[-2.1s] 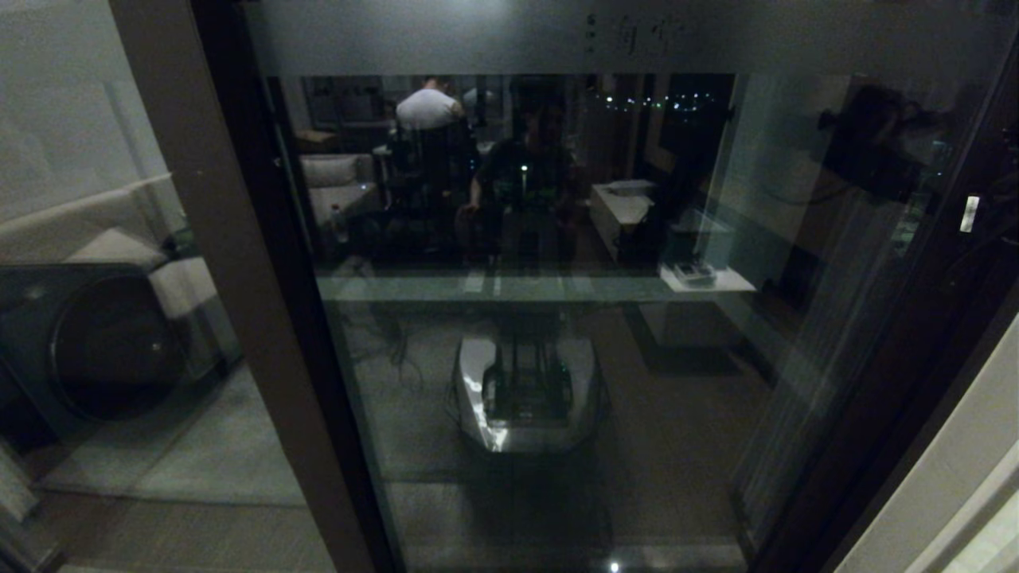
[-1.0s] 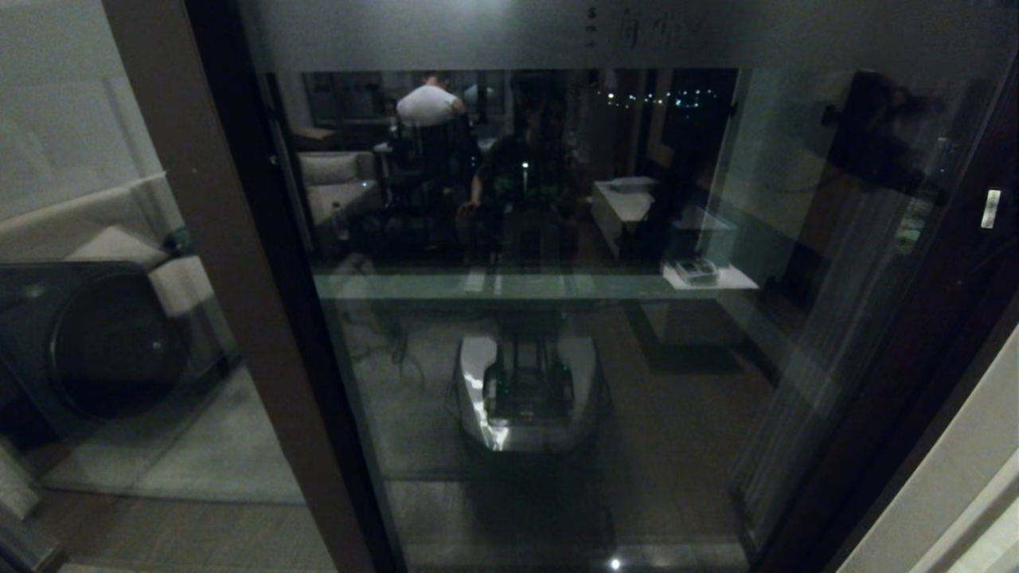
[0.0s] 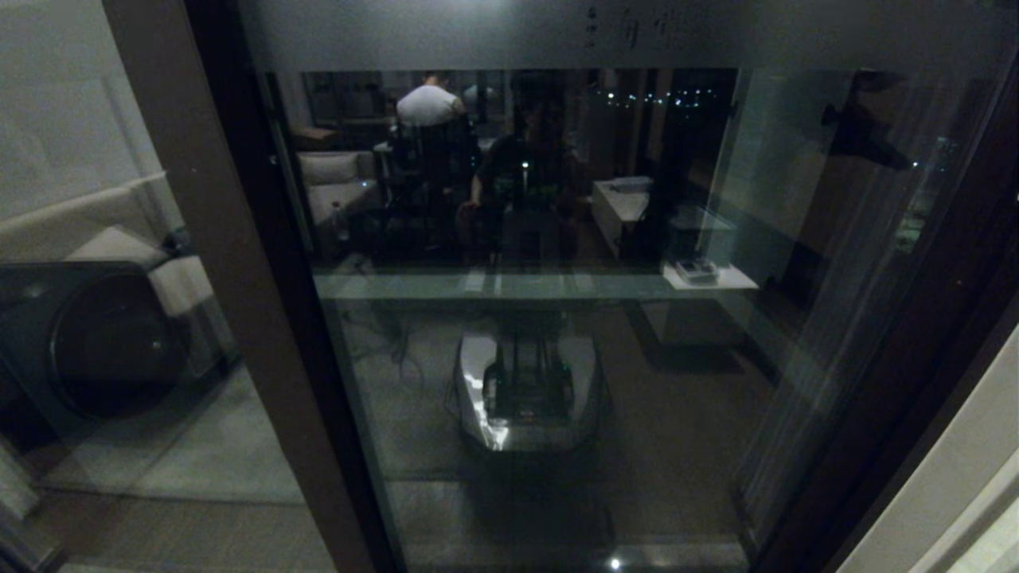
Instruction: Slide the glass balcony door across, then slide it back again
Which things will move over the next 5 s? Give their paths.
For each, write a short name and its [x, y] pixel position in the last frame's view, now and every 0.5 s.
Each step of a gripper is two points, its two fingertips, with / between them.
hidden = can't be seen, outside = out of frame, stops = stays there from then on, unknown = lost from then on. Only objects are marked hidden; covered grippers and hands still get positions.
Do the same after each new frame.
right gripper: outside outside outside [979, 185]/[979, 176] [955, 194]/[955, 185] [957, 196]/[957, 186] [958, 198]/[958, 189] [953, 203]/[953, 193] [948, 203]/[948, 193] [944, 201]/[944, 191] [939, 201]/[939, 191]

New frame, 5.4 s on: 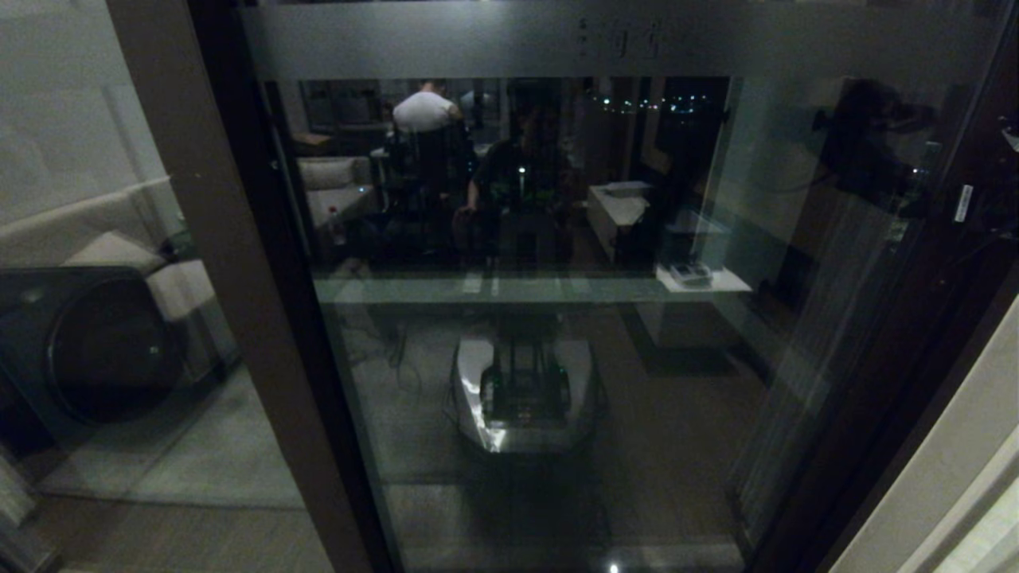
sliding glass door: [605, 274] [605, 274] [605, 274] [605, 274] [605, 274] [605, 274] [605, 274] [605, 274] [598, 274] [586, 274] [574, 274]
right gripper: [935, 201]/[935, 191] [951, 200]/[951, 190] [968, 199]/[968, 190] [982, 199]/[982, 189] [984, 199]/[984, 189] [974, 199]/[974, 189] [964, 199]/[964, 189] [958, 199]/[958, 189] [951, 201]/[951, 192] [942, 204]/[942, 195] [933, 206]/[933, 196]

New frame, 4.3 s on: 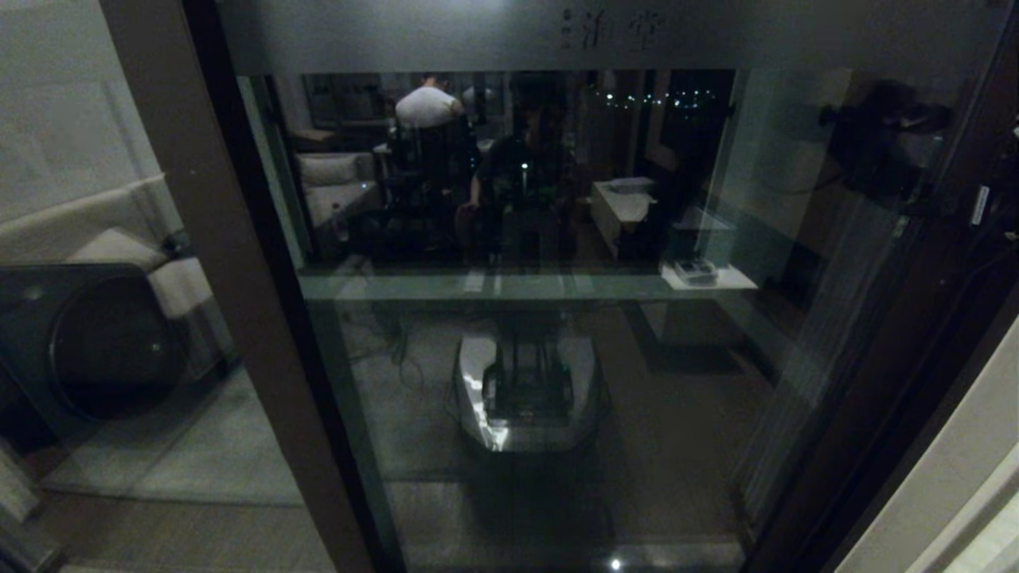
sliding glass door: [591, 274] [577, 274] [570, 274] [562, 274] [557, 274] stops
right gripper: [946, 204]/[946, 194] [935, 205]/[935, 196] [929, 207]/[929, 198] [923, 209]/[923, 200] [925, 208]/[925, 198] [932, 204]/[932, 194] outside outside outside [974, 178]/[974, 169] [952, 183]/[952, 174]

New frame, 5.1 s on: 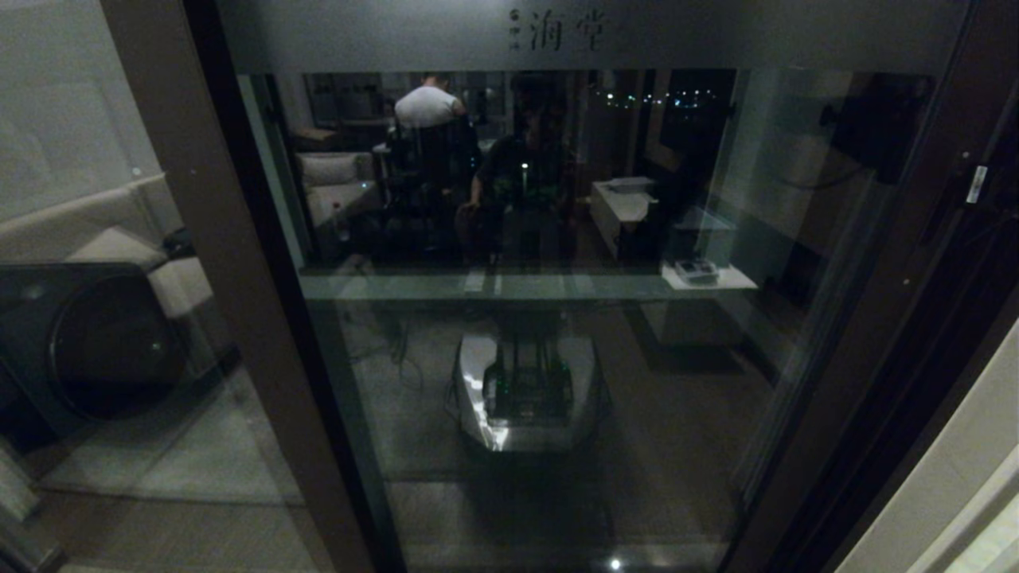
sliding glass door: [553, 274] [545, 274] [530, 274] [505, 274] [477, 274] [448, 275] [424, 275] [407, 276] [383, 277] [365, 277] [351, 278]
right gripper: [946, 185]/[946, 175] [935, 186]/[935, 177] [916, 187]/[916, 177] [889, 189]/[889, 179] [858, 184]/[858, 175] [828, 180]/[828, 170] [802, 176]/[802, 167] [783, 175]/[783, 166] [755, 175]/[755, 166] [733, 179]/[733, 169] [715, 184]/[715, 175]

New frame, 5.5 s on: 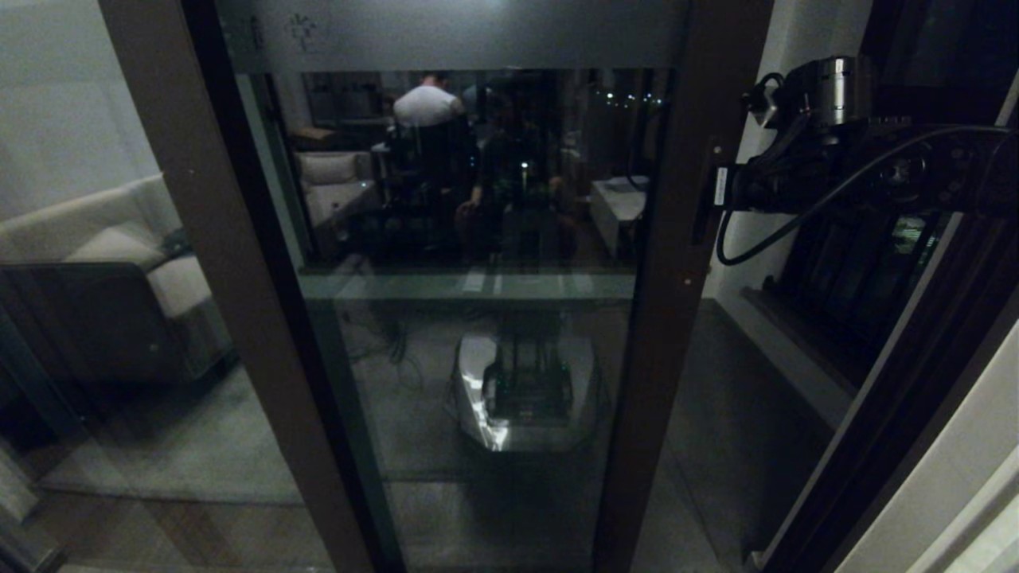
sliding glass door: [339, 279] [322, 279] [306, 280] [290, 281] [274, 282] [256, 282] [238, 283] [220, 285] [201, 286] [191, 286] [189, 286]
right gripper: [699, 189]/[699, 180] [677, 191]/[677, 182] [654, 194]/[654, 185] [631, 200]/[631, 190] [607, 205]/[607, 196] [574, 217]/[574, 208] [541, 229]/[541, 220] [508, 250]/[508, 241] [476, 272]/[476, 263] [556, 260]/[556, 251] outside

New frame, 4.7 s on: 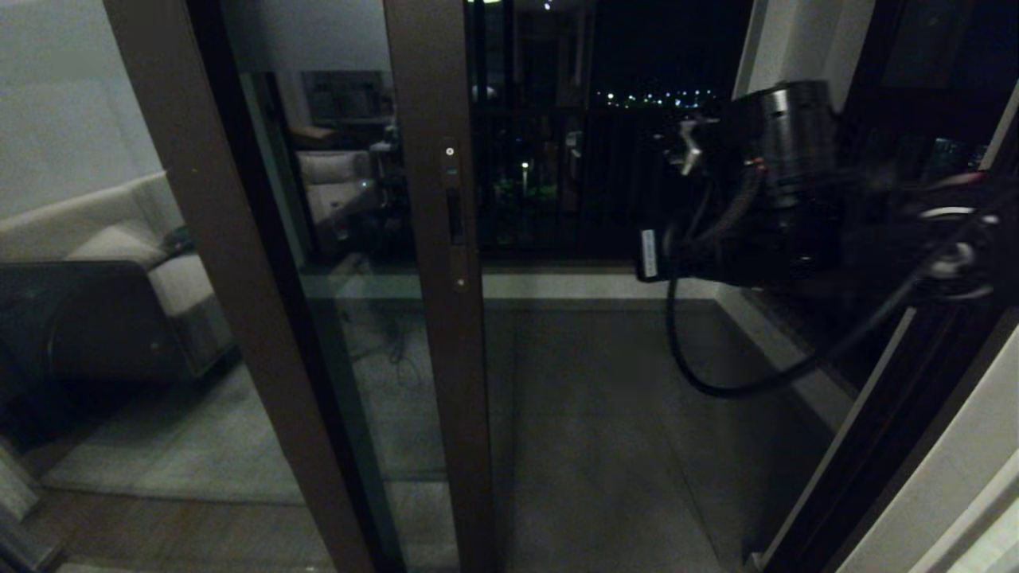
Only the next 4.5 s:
left gripper: outside outside outside outside outside outside outside [315, 75]/[320, 86] [402, 104]/[408, 113] [489, 138]/[497, 144]

